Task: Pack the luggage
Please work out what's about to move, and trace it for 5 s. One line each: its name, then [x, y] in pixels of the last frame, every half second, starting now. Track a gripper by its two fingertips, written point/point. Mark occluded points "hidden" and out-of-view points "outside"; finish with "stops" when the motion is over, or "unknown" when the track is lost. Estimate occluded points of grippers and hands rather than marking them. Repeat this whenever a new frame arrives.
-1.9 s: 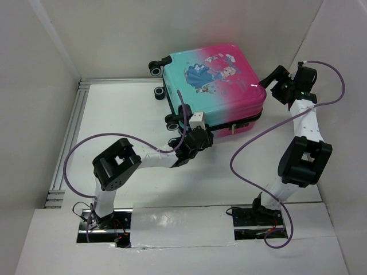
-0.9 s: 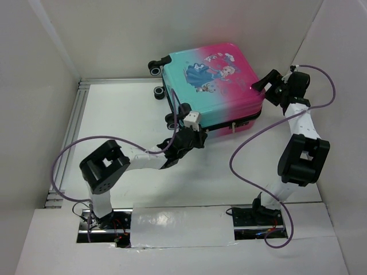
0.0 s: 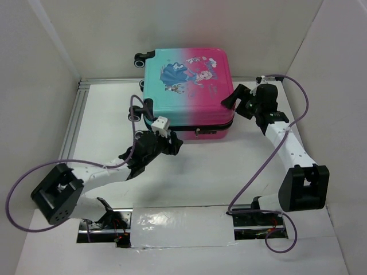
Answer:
pink and teal suitcase: [186, 95] [186, 95] [186, 95] [186, 95] [186, 95] [186, 94] [192, 92] [195, 90] [192, 91] [186, 93] [181, 94]
robot's left gripper: [171, 137]/[182, 141] [154, 139]/[166, 142] [163, 135]/[175, 138] [163, 133]/[174, 134] [170, 132]/[173, 132] [175, 133]/[176, 133] [194, 136]/[195, 136] [199, 133]/[199, 133] [208, 135]/[208, 135] [191, 133]/[192, 134] [171, 137]/[172, 137]
robot's right gripper: [222, 102]/[235, 109] [222, 103]/[236, 110] [224, 101]/[237, 107] [225, 99]/[237, 106] [226, 99]/[238, 106] [227, 98]/[240, 105] [234, 95]/[247, 102] [235, 94]/[246, 100] [241, 93]/[250, 98] [232, 100]/[238, 103] [225, 117]/[229, 119]

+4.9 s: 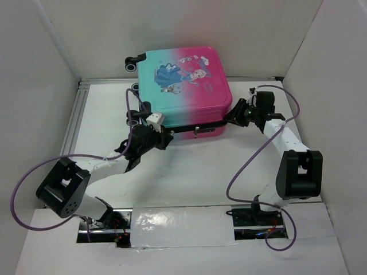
robot's left gripper: [173, 137]/[173, 137] [175, 142]/[175, 142] [183, 139]/[183, 139] [190, 135]/[190, 136] [193, 146]/[201, 154] [154, 119]/[171, 126] [143, 116]/[160, 120] [147, 115]/[159, 125] [148, 112]/[158, 123] [150, 110]/[158, 119] [153, 111]/[160, 119]
robot's right gripper: [224, 117]/[228, 120] [231, 113]/[239, 117] [236, 108]/[241, 111] [240, 105]/[245, 107] [223, 121]/[230, 123] [199, 141]/[210, 138] [189, 136]/[199, 132] [186, 132]/[193, 128] [187, 129]/[187, 129] [192, 129]/[192, 129] [212, 124]/[212, 124]

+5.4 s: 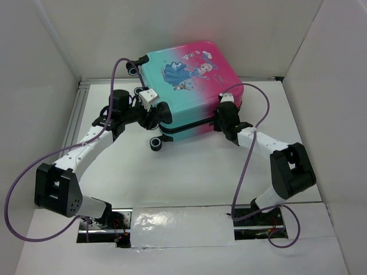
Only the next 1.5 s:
robot's right gripper: [219, 122]/[219, 122] [228, 120]/[228, 120] [224, 120]/[231, 120] [220, 102]/[241, 104]

